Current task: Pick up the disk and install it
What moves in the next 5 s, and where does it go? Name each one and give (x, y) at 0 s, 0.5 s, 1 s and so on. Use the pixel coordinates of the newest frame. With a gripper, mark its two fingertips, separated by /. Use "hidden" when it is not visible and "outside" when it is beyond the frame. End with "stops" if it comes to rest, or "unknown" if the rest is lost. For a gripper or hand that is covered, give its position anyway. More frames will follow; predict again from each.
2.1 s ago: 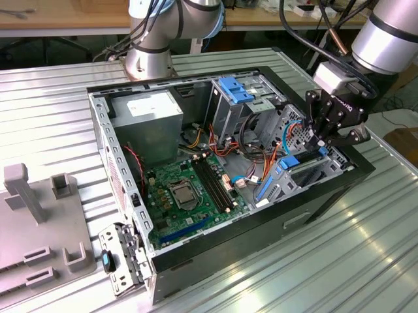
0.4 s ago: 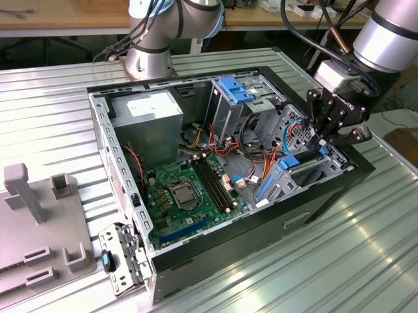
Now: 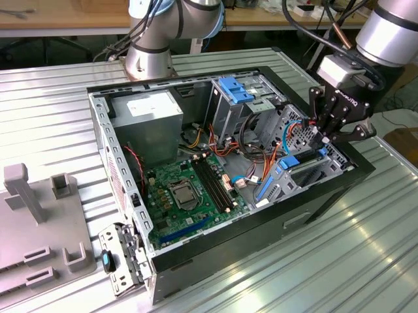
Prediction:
gripper: (319, 144)/(319, 145) (325, 143)/(325, 144) (330, 141)/(330, 142) (331, 141)/(331, 142) (332, 141)/(332, 141) (333, 140)/(333, 141) (333, 140)/(333, 140) (334, 140)/(334, 140) (335, 139)/(335, 140) (333, 136)/(333, 136) (328, 130)/(328, 130)

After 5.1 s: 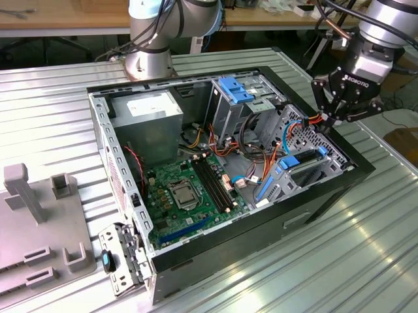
gripper: (327, 129)/(328, 129) (322, 122)/(322, 122) (320, 120)/(320, 120) (320, 119)/(320, 119) (320, 119)/(320, 119) (321, 117)/(321, 117) (322, 115)/(322, 115) stops

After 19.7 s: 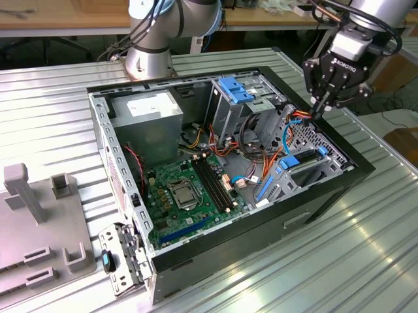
red and orange power cable: (290, 127) (290, 127) (290, 128) (290, 129) (291, 130) (291, 131) (292, 133) (293, 134) (294, 136) stops
gripper: (315, 112)/(318, 114) (314, 113)/(317, 115) (311, 115)/(314, 117) (311, 116)/(314, 118) (310, 118)/(312, 120) (311, 119)/(313, 121) (318, 126)/(320, 129) (317, 126)/(319, 128) (318, 128)/(320, 131) (318, 130)/(320, 133) (317, 131)/(319, 134)

